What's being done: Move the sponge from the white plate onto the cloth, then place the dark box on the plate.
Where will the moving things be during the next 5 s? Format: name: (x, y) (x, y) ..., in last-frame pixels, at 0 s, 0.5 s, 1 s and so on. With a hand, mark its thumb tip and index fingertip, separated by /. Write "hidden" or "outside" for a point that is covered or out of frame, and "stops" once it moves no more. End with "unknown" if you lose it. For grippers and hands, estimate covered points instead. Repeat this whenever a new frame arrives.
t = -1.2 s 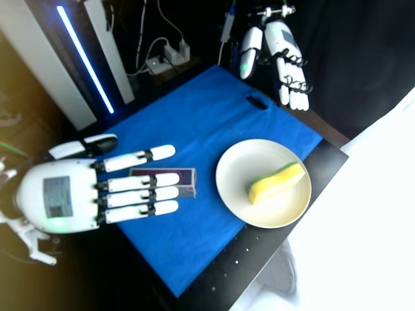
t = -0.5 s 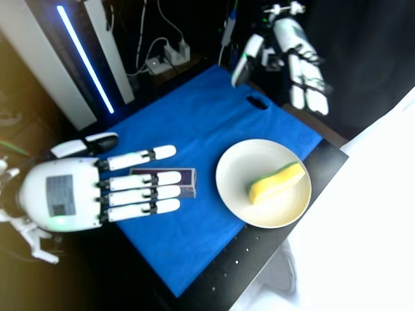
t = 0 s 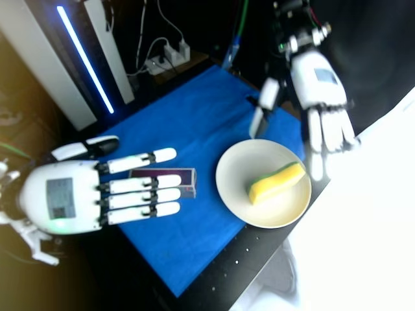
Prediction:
yellow and green sponge: (276, 183) (276, 183) (276, 183) (275, 179) (273, 167) (252, 141) (226, 111) (210, 94) (209, 99) (207, 103) (206, 106)
left robot hand: (117, 142)/(175, 153) (119, 144)/(176, 152) (120, 143)/(178, 150) (122, 143)/(179, 151) (123, 143)/(181, 152) (124, 141)/(182, 151) (126, 140)/(182, 150) (128, 142)/(185, 153) (133, 148)/(189, 163) (138, 155)/(193, 173) (145, 160)/(199, 182)
right robot hand: (254, 137)/(317, 179) (271, 162)/(323, 203) (269, 164)/(314, 208) (269, 162)/(306, 202) (274, 149)/(295, 181) (257, 124)/(268, 152) (234, 96)/(238, 122) (219, 78)/(222, 104) (214, 77)/(229, 102) (209, 75)/(235, 101) (205, 74)/(237, 100)

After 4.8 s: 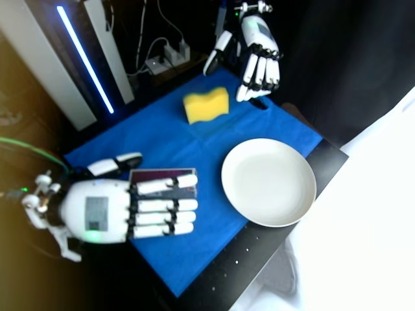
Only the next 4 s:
dark rectangular box: (163, 183) (167, 187) (164, 189) (165, 180) (177, 168) (237, 167) hidden hidden (274, 185)
left robot hand: (141, 159)/(196, 179) (152, 163)/(204, 187) (154, 175)/(199, 182) (158, 164)/(202, 162) (168, 143)/(221, 131) (234, 146)/(273, 135) (260, 151)/(301, 151) (222, 130)/(292, 136) (191, 113)/(282, 122)
right robot hand: (206, 74)/(239, 100) (203, 75)/(235, 101) (202, 77)/(233, 103) (204, 78)/(233, 103) (203, 78)/(232, 102) (199, 77)/(228, 102) (197, 79)/(225, 103) (199, 74)/(231, 97) (201, 69)/(235, 92)

